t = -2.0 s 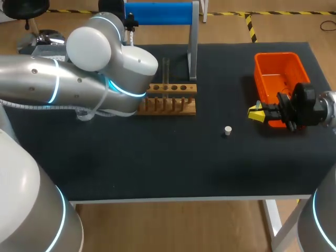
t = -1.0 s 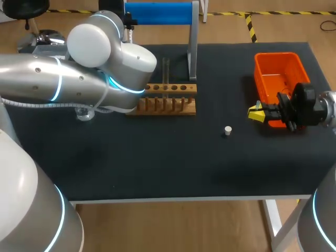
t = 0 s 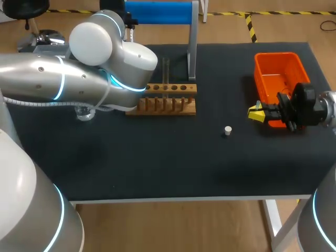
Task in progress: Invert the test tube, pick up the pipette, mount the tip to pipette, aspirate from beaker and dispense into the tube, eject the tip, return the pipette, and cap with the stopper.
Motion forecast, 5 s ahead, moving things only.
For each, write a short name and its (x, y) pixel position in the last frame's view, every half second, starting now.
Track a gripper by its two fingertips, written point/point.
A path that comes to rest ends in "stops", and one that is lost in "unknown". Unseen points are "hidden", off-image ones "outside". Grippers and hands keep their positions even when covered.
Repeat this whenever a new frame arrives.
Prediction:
white and blue pipette: hidden hidden hidden (124, 20) (127, 18) (121, 18) (128, 18) (137, 18) (151, 20) (164, 23) (174, 24)
robot's left gripper: (116, 13)/(126, 14) (117, 11)/(124, 12) (118, 2)/(125, 2) outside/(129, 1) (128, 2)/(134, 4) (122, 3)/(128, 6) (130, 2)/(135, 6) (143, 3)/(146, 9) (157, 4)/(159, 11) (175, 9)/(178, 15) (188, 10)/(191, 16)

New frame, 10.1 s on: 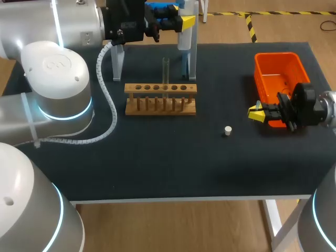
translucent blue pipette tip: (257, 109) (257, 109) (241, 105) (222, 101) (204, 99) (195, 98) (188, 96) (184, 94) (184, 92) (183, 89) (183, 87)
robot's right gripper: (247, 114)/(247, 113) (247, 114)/(247, 113) (233, 111)/(233, 109) (212, 106)/(212, 105) (195, 104)/(194, 102) (187, 103)/(186, 101) (179, 101)/(178, 100) (175, 100)/(175, 98) (175, 97)/(175, 96) (174, 94)/(174, 93) (174, 92)/(173, 91)

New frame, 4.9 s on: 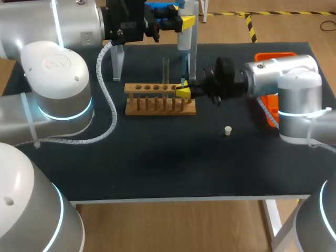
translucent blue pipette tip: (183, 87) (183, 86) (183, 86) (183, 86) (182, 85) (183, 85) (183, 85) (183, 83) (182, 81) (182, 80) (182, 84)
robot's right gripper: (174, 92)/(174, 91) (174, 91)/(173, 89) (175, 90)/(174, 89) (174, 91)/(173, 89) (173, 89)/(173, 88) (175, 89)/(174, 88) (175, 89)/(175, 88) (174, 87)/(174, 86) (174, 85)/(174, 84) (173, 80)/(173, 79) (176, 87)/(173, 79)

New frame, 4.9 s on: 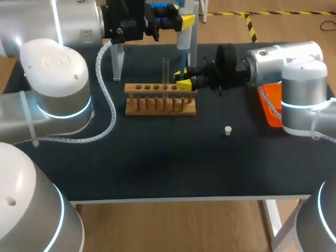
white and blue pipette: (185, 27) (185, 28) (185, 28) (185, 28) (178, 28) (144, 27) (98, 35) (73, 38) (67, 37) stops
translucent blue pipette tip: (182, 84) (182, 86) (182, 86) (182, 86) (176, 85) (145, 81) (106, 84) (85, 85) (79, 85) stops
robot's left gripper: (191, 11)/(194, 16) (191, 12)/(194, 17) (191, 12)/(194, 17) (191, 12)/(194, 17) (188, 11)/(192, 16) (145, 11)/(149, 16) (96, 19)/(100, 23) (68, 23)/(73, 27) (66, 22)/(71, 26) stops
robot's right gripper: (174, 84)/(172, 79) (193, 109)/(186, 89) (228, 120)/(221, 98) (233, 122)/(225, 100) stops

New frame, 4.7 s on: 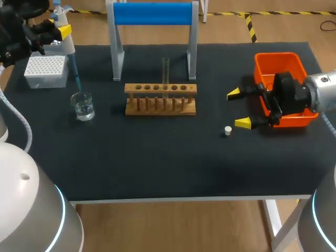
robot's right gripper: (233, 122)/(225, 100) (233, 122)/(225, 100) (215, 127)/(207, 104) (170, 126)/(168, 104) (140, 126)/(144, 103) (123, 123)/(131, 101) (112, 119)/(122, 98) (106, 117)/(118, 96) stops

